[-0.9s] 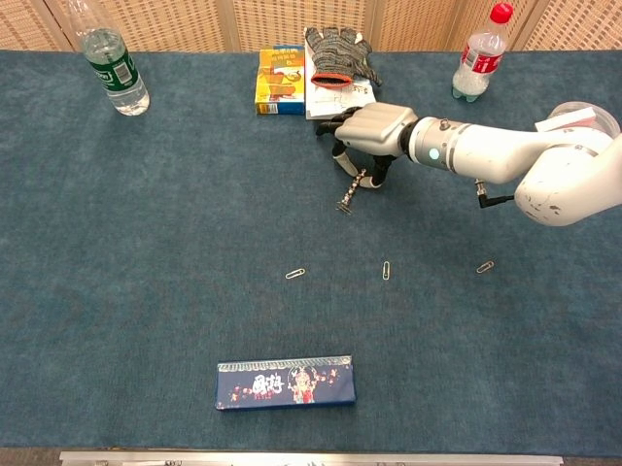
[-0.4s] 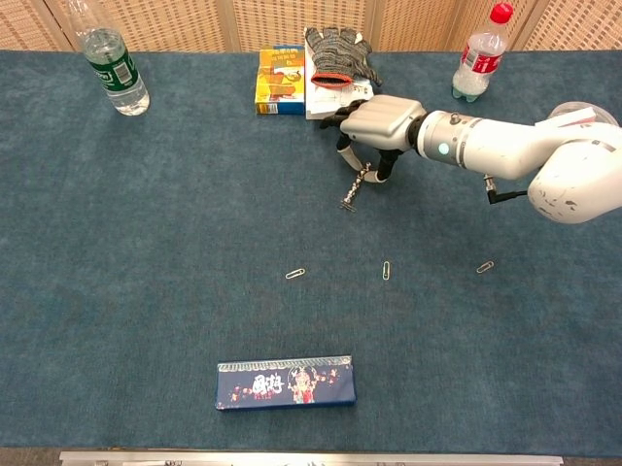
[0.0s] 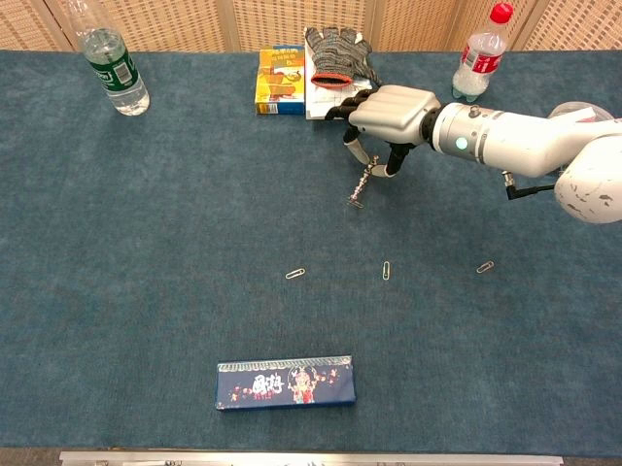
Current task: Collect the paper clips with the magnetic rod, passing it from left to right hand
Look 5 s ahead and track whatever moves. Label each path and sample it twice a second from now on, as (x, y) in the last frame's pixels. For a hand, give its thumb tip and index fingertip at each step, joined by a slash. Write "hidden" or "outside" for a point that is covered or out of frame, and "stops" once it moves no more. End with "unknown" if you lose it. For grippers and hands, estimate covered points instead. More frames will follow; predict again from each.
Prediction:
beaded metal magnetic rod: (363, 179) (381, 186) (415, 215) (412, 239) (407, 245) (432, 230) (494, 224) (533, 241) (523, 248) (511, 243) (506, 237)
silver paper clip: (355, 204) (371, 214) (405, 244) (405, 268) (400, 275) (423, 260) (482, 253) (519, 270) (509, 275) (497, 270) (491, 263)
silver paper clip: (386, 271) (386, 271) (386, 271) (387, 271) (392, 269) (416, 254) (474, 247) (510, 263) (501, 268) (489, 264) (483, 258)
right robot hand: (373, 170)/(367, 162) (391, 178)/(384, 169) (425, 205)/(417, 197) (420, 229)/(414, 222) (415, 236)/(409, 229) (441, 221)/(434, 213) (506, 216)/(499, 207) (545, 234)/(540, 224) (535, 241)/(529, 232) (521, 237)/(516, 228) (516, 231)/(512, 222)

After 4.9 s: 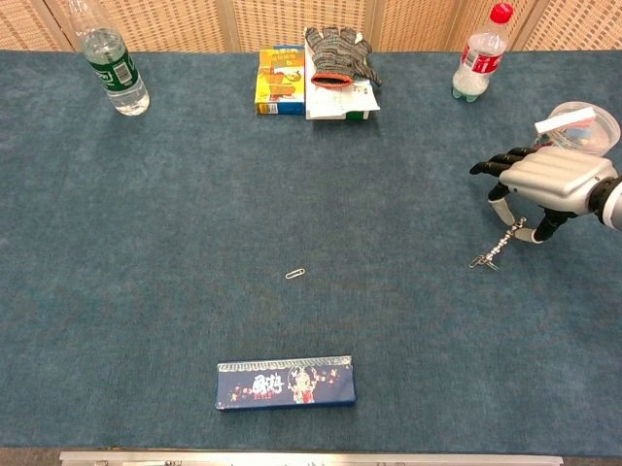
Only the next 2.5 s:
beaded metal magnetic rod: (505, 239) (507, 230) (503, 192) (492, 194) stops
silver paper clip: (491, 265) (492, 256) (486, 218) (479, 213) stops
silver paper clip: (483, 259) (484, 251) (479, 214) (486, 213) stops
silver paper clip: (477, 261) (480, 254) (474, 217) (483, 211) stops
right robot hand: (516, 233)/(511, 223) (518, 224)/(513, 215) (516, 187)/(511, 177) (535, 189)/(504, 145) (620, 136)/(609, 92) outside

